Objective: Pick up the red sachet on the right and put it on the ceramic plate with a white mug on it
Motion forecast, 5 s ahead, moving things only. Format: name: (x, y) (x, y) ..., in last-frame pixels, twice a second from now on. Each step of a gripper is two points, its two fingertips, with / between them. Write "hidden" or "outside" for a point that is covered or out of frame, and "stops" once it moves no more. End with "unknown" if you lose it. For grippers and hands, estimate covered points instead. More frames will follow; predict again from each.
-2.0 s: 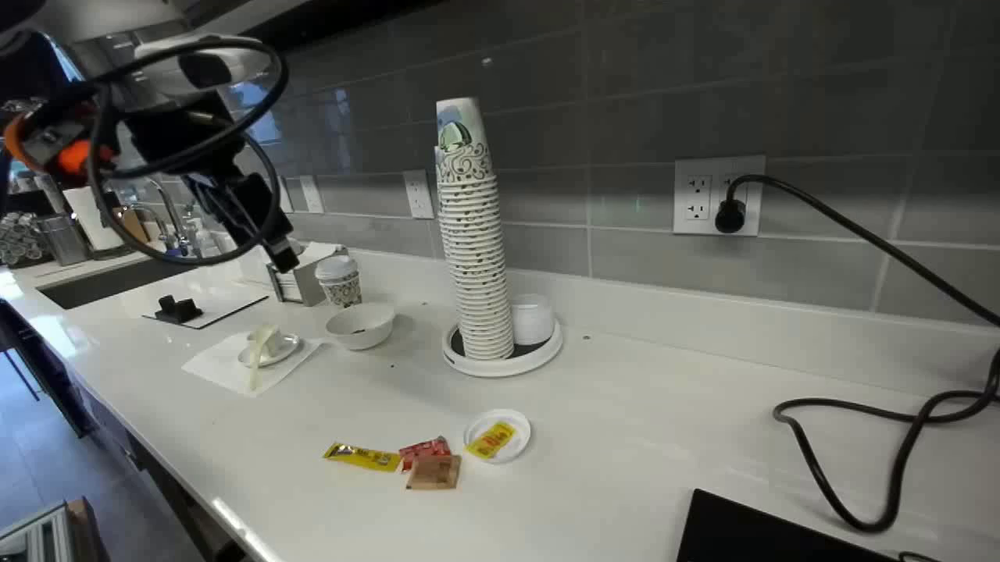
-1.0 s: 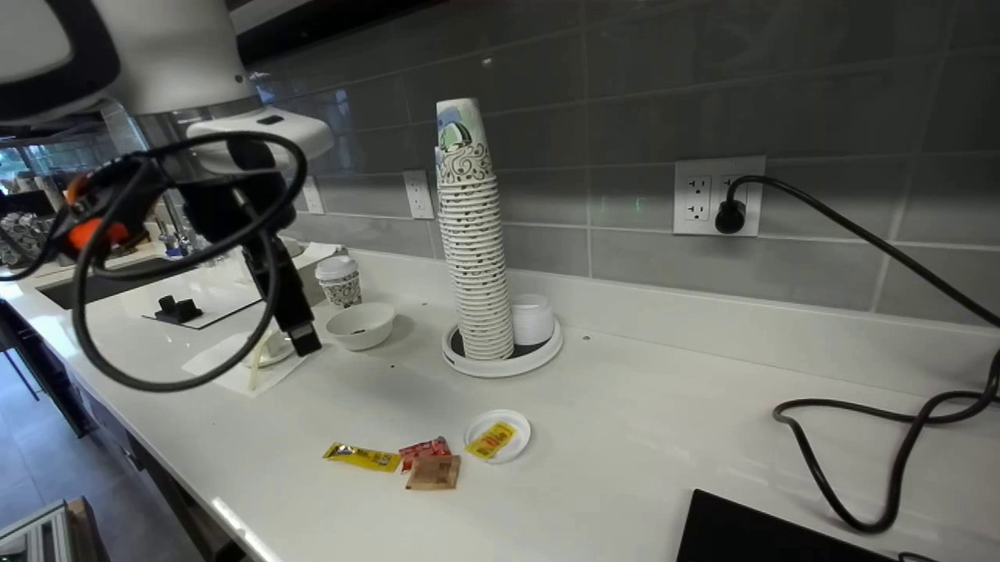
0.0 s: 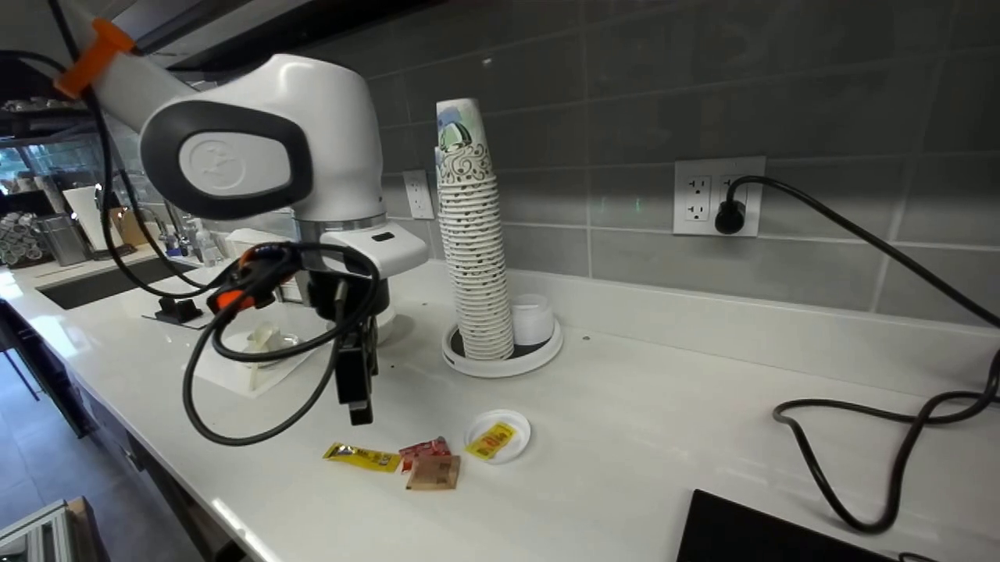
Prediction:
red sachet: (425, 453) (425, 453) (425, 453) (425, 453) (425, 453) (425, 454) (423, 456) (424, 456) (432, 447) (448, 427) (457, 401)
gripper: (363, 422)/(370, 378) (394, 424)/(402, 383) (402, 433)/(409, 395) (404, 448)/(412, 409) (424, 445)/(427, 420) (433, 447)/(435, 425) (433, 450)/(434, 438) (435, 454)/(436, 440) (440, 447)/(440, 446) (456, 429)/(456, 428) (469, 392)/(469, 391)

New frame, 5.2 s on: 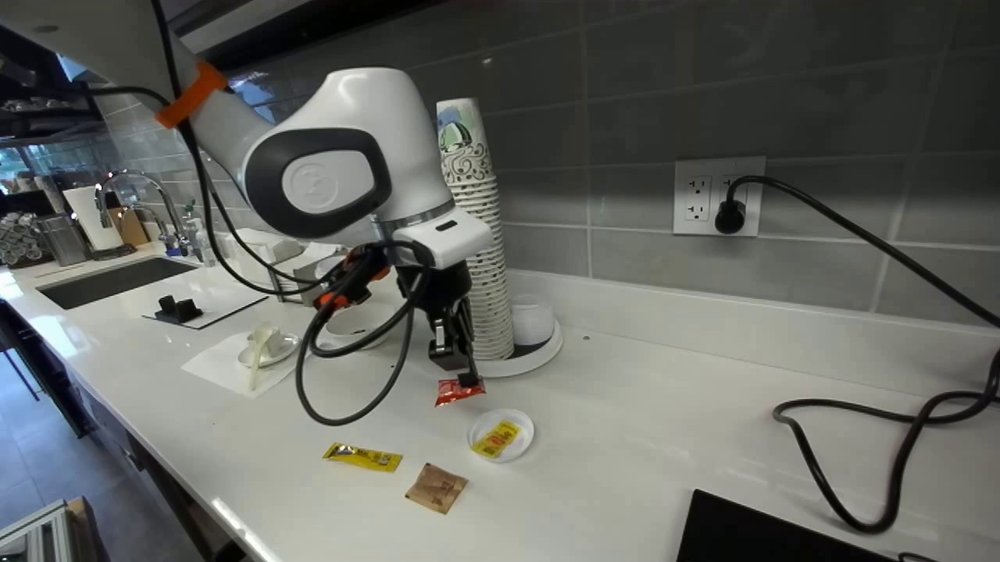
red sachet: (459, 390) (465, 386) (466, 371) (457, 339) (422, 298) (379, 266) (363, 254) (351, 259) (292, 276) (260, 279) (238, 278)
gripper: (472, 384)/(472, 383) (479, 381)/(479, 380) (480, 361)/(480, 360) (474, 349)/(474, 348) (436, 282)/(436, 282) (381, 259)/(381, 259) (373, 249)/(373, 249) (361, 254)/(361, 254) (301, 271)/(300, 271) (269, 278)/(269, 278) (246, 277)/(246, 277)

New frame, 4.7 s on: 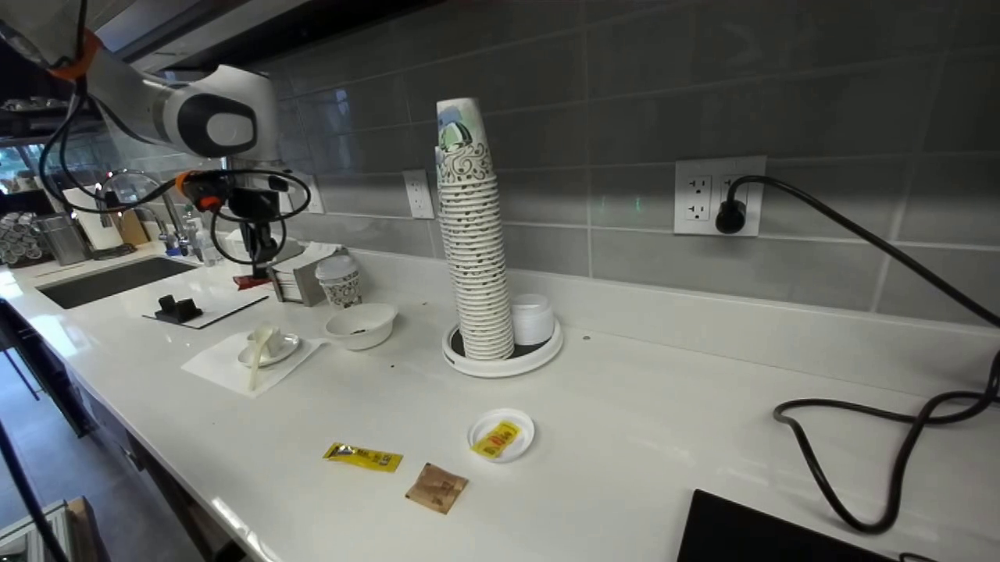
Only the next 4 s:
red sachet: (252, 279) (233, 278) (233, 281) (227, 297) (229, 313) (239, 327) (246, 334) (250, 350) (249, 351)
gripper: (262, 278)/(262, 278) (244, 277)/(243, 277) (243, 280)/(243, 280) (236, 296)/(235, 295) (238, 312)/(238, 312) (250, 328)/(250, 327) (259, 331)/(259, 331) (268, 328)/(261, 321) (275, 281)/(256, 275)

